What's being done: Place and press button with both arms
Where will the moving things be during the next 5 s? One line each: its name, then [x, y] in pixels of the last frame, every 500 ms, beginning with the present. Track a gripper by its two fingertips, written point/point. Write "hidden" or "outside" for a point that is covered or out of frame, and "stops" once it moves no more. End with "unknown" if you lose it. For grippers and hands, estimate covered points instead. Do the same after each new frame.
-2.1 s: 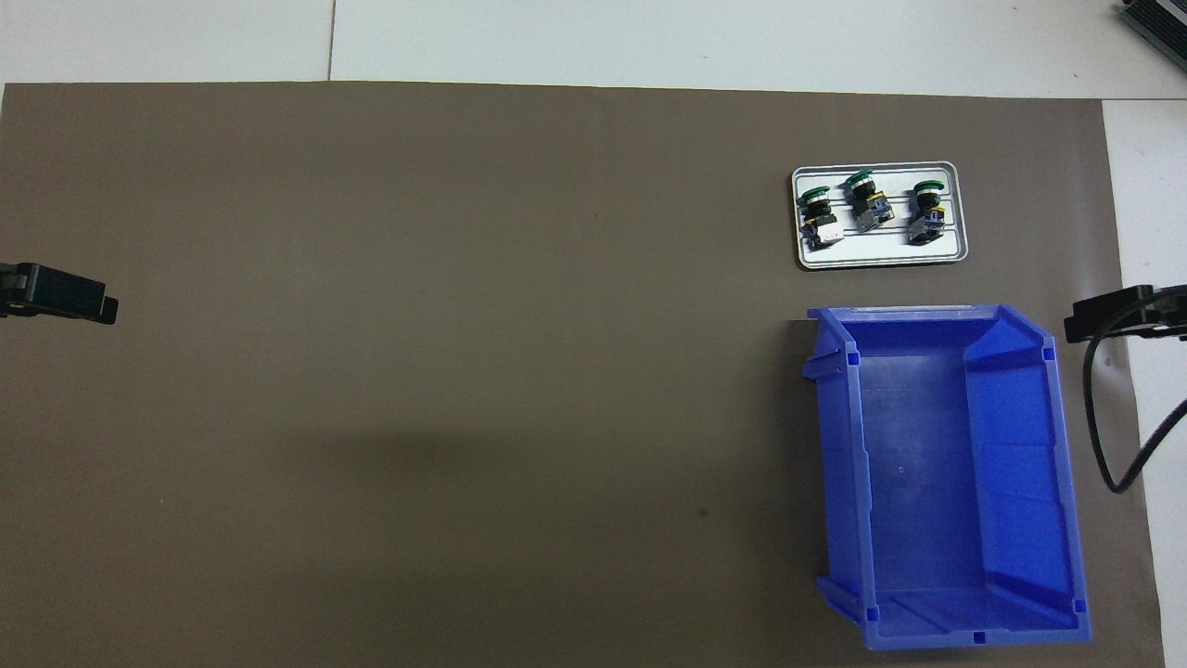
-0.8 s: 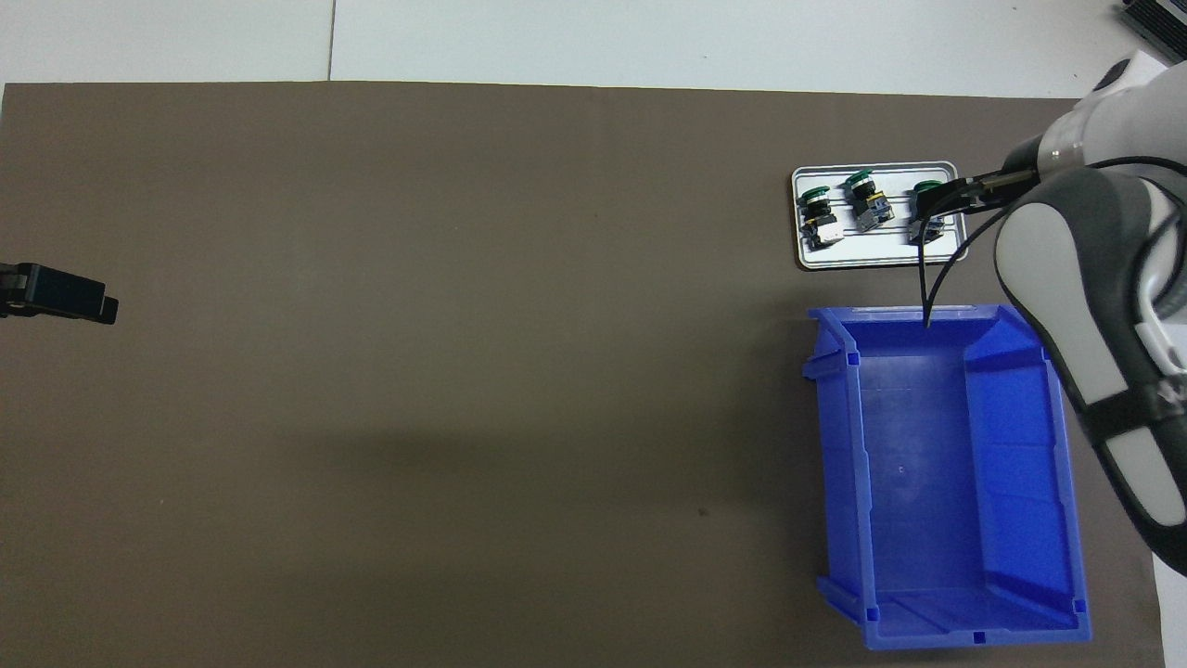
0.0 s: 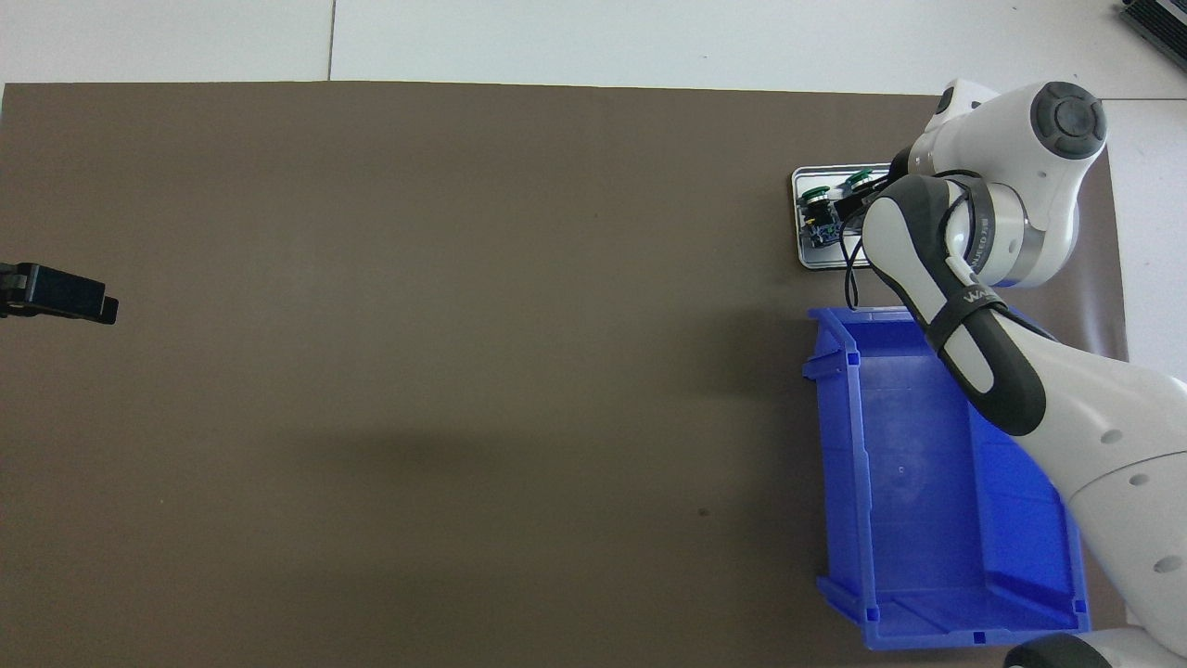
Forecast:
green push button: [868, 200] [868, 200] [868, 193] hidden hidden hidden [529, 374] [529, 379] hidden [529, 384] [529, 384]
robot's left gripper: [95, 304]/outside [95, 304]/outside [95, 304]/outside [95, 304]/outside [95, 304]/outside [95, 304]/outside [95, 304]/outside [97, 309]/outside [94, 348]/outside [196, 326]/[101, 292] [298, 352]/[245, 278]
robot's right gripper: [894, 182]/[841, 207] [883, 202]/[852, 218] [874, 186]/[852, 190] [797, 186]/[773, 175] [615, 282]/[602, 258] [546, 367]/[546, 343] [514, 386]/[513, 363] [528, 402]/[522, 348] [630, 335]/[605, 260] [801, 282]/[746, 210] [1023, 259]/[934, 211]

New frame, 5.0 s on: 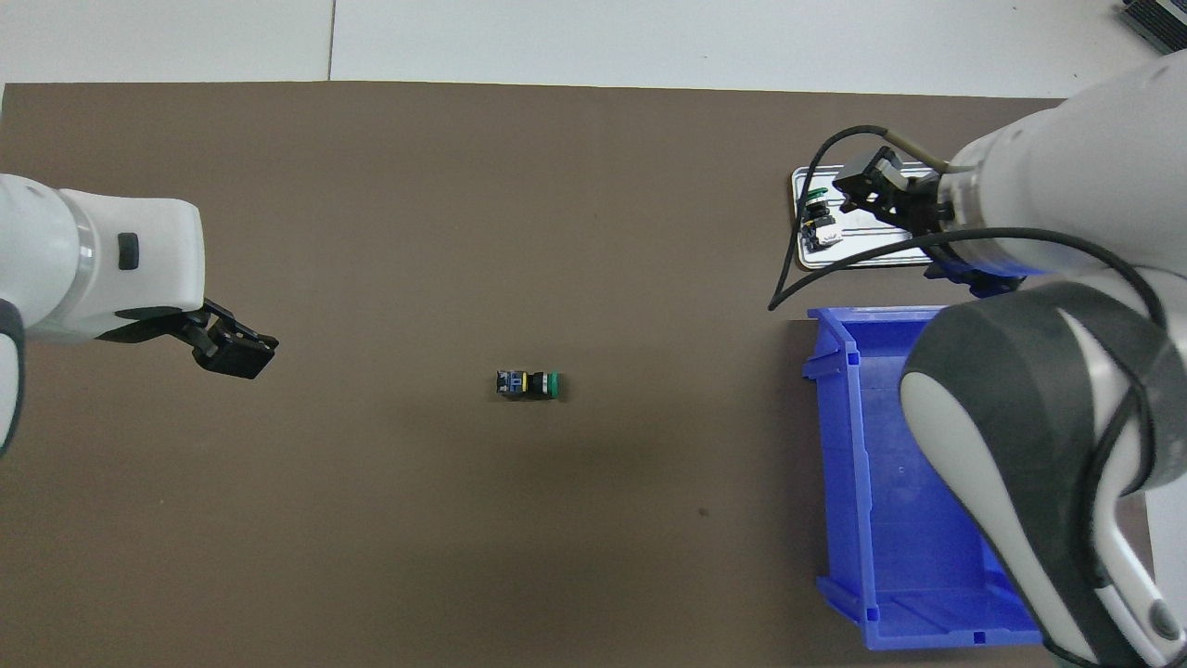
green push button: [529, 384] [529, 384] hidden hidden hidden hidden hidden hidden hidden hidden [445, 340]
robot's left gripper: [297, 352]/[244, 278] [411, 370]/[392, 294] [493, 378]/[480, 305] [537, 389]/[525, 327] [550, 401]/[539, 343] [560, 410]/[550, 356] [548, 386]/[542, 358] [482, 342]/[472, 314] [417, 319]/[406, 293] [407, 324]/[397, 299] [457, 343]/[445, 318]
robot's right gripper: [1020, 259]/[932, 211] [1178, 277]/[1071, 251] [1180, 325]/[1071, 303] [1164, 319]/[1057, 305] [1157, 327]/[1051, 314] [1142, 331]/[1037, 325] [1142, 331]/[1037, 325] [1145, 331]/[1039, 325] [1158, 335]/[1056, 323] stops

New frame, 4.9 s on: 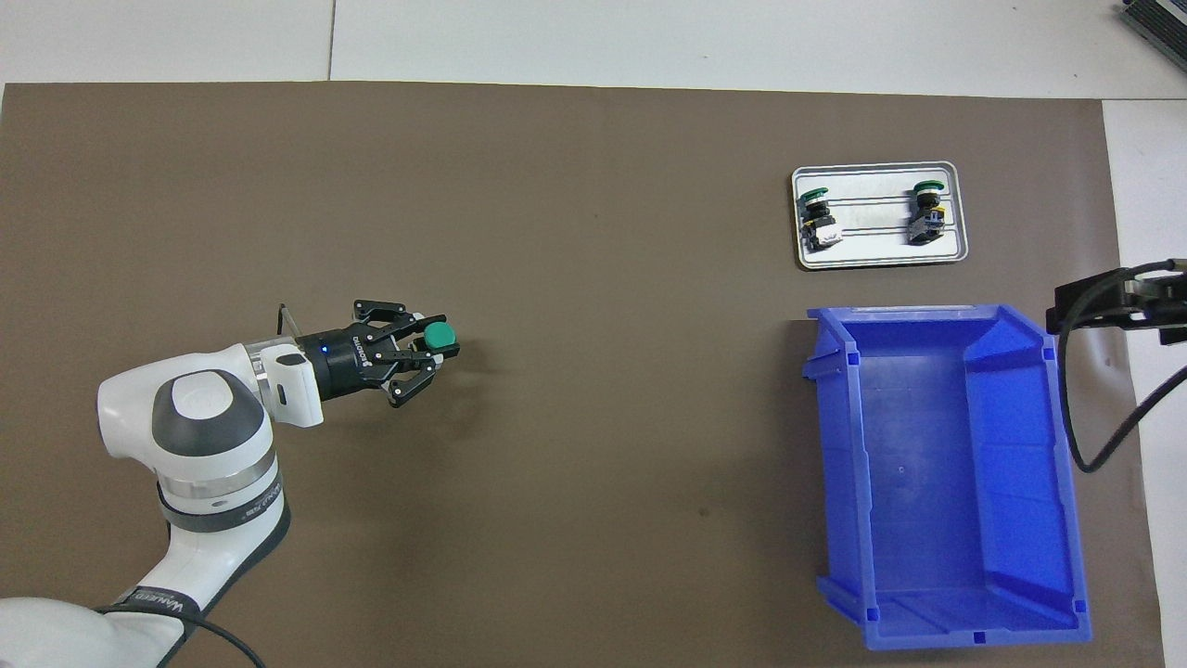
green push button: [440, 338] [470, 350] [477, 380] [474, 395] [469, 405] [469, 405] [469, 405] [469, 405] [469, 405] [469, 405] hidden
robot's left gripper: [449, 339]/[437, 315] [488, 357]/[476, 332] [492, 393]/[482, 365] [487, 404]/[475, 369] [461, 424]/[442, 365] [394, 428]/[380, 370] [311, 394]/[292, 343] [286, 360]/[247, 317] [338, 352]/[336, 350] [444, 391]/[444, 390] [461, 404]/[460, 403]

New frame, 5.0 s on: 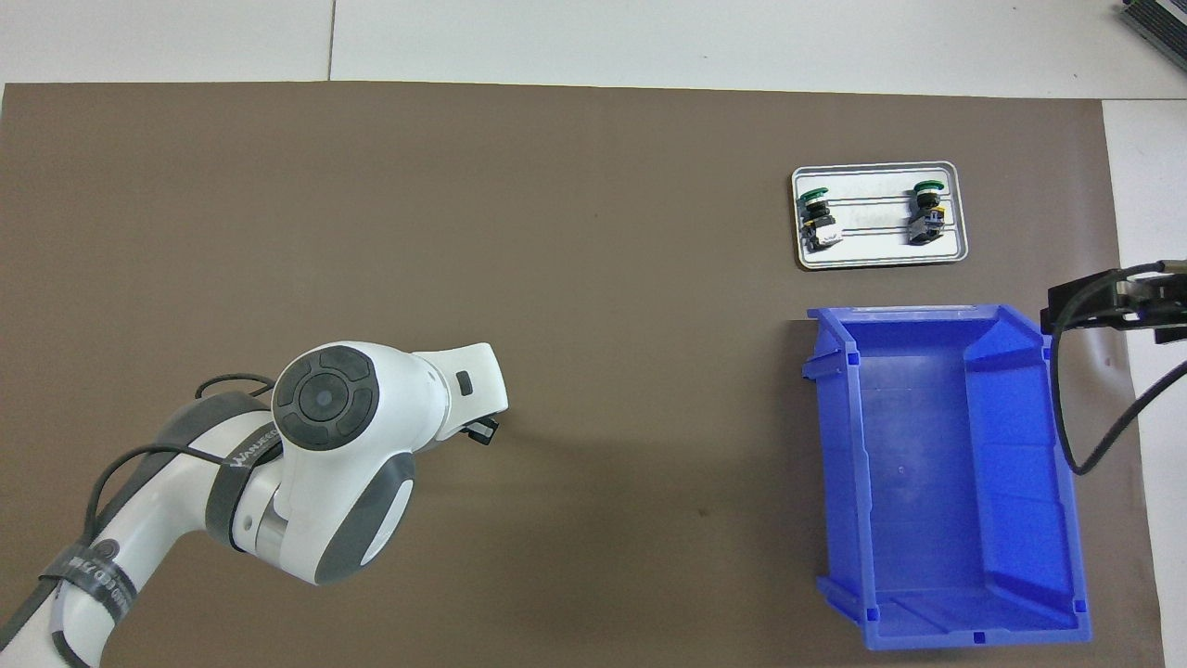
robot's left gripper: [461, 404]/[460, 403] [462, 406]/[461, 405] [463, 403]/[446, 394] [373, 358]/[296, 339] [244, 317]/[150, 307] [128, 286]/[17, 279] [127, 294]/[16, 286] [134, 304]/[25, 296] stops
robot's right gripper: [1156, 331]/[1050, 322] [1156, 331]/[1050, 322] [1156, 331]/[1050, 322] [1156, 332]/[1050, 323] [1167, 347]/[1060, 338] [975, 320]/[873, 317] [678, 338]/[586, 341] [520, 356]/[445, 370] [505, 381]/[438, 403] [497, 400]/[435, 425] [494, 397]/[443, 419]

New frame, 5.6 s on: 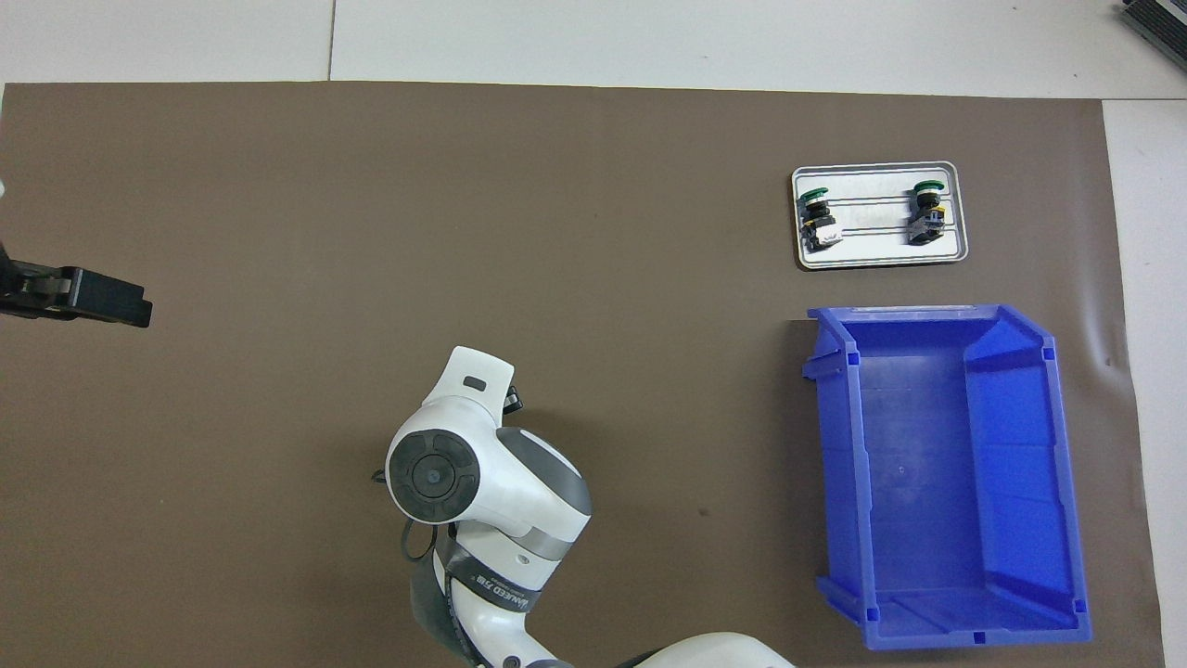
green push button: hidden hidden hidden [784, 246] [951, 310] [937, 368] [931, 388] [924, 395] [921, 398] stops
robot's right gripper: [486, 398]/[449, 414] [482, 392]/[454, 405] [618, 294]/[581, 300] [923, 251]/[881, 259] [956, 327]/[921, 333] [947, 377]/[917, 382] [931, 398]/[903, 403] [949, 392]/[894, 401] [1023, 344]/[946, 357] [1121, 329]/[1026, 328] outside/[1119, 296]

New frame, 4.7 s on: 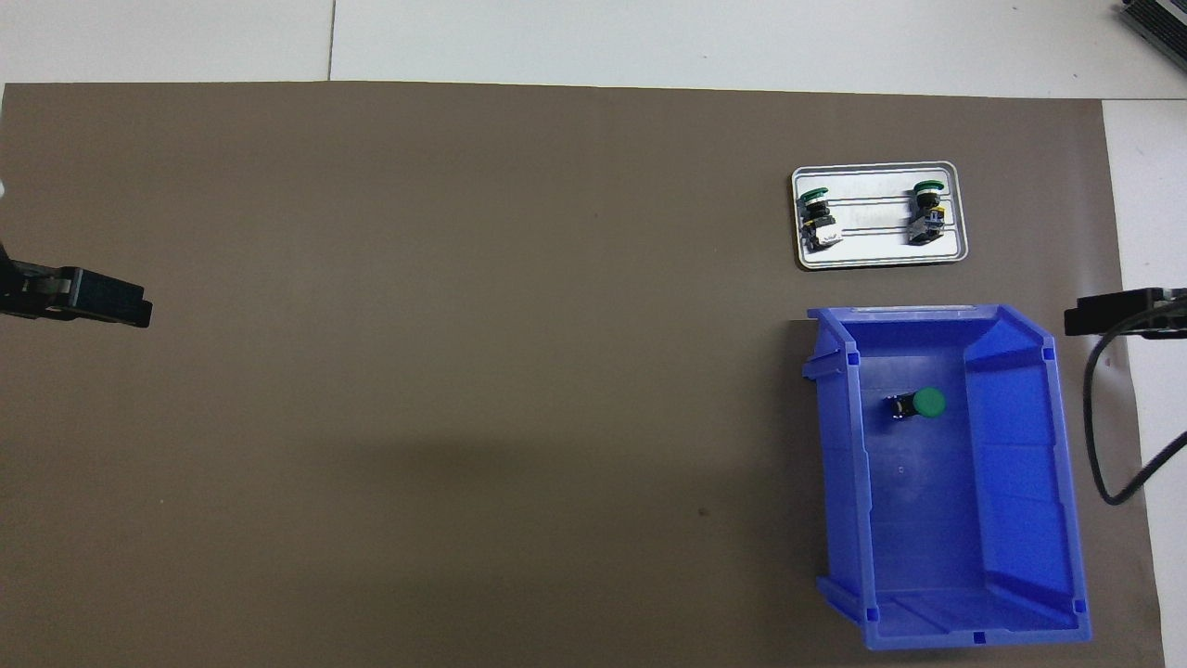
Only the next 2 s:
robot's right gripper: [1175, 326]/[1071, 324] outside/[1110, 293] outside/[1107, 318] outside/[1090, 338] outside/[1081, 338]

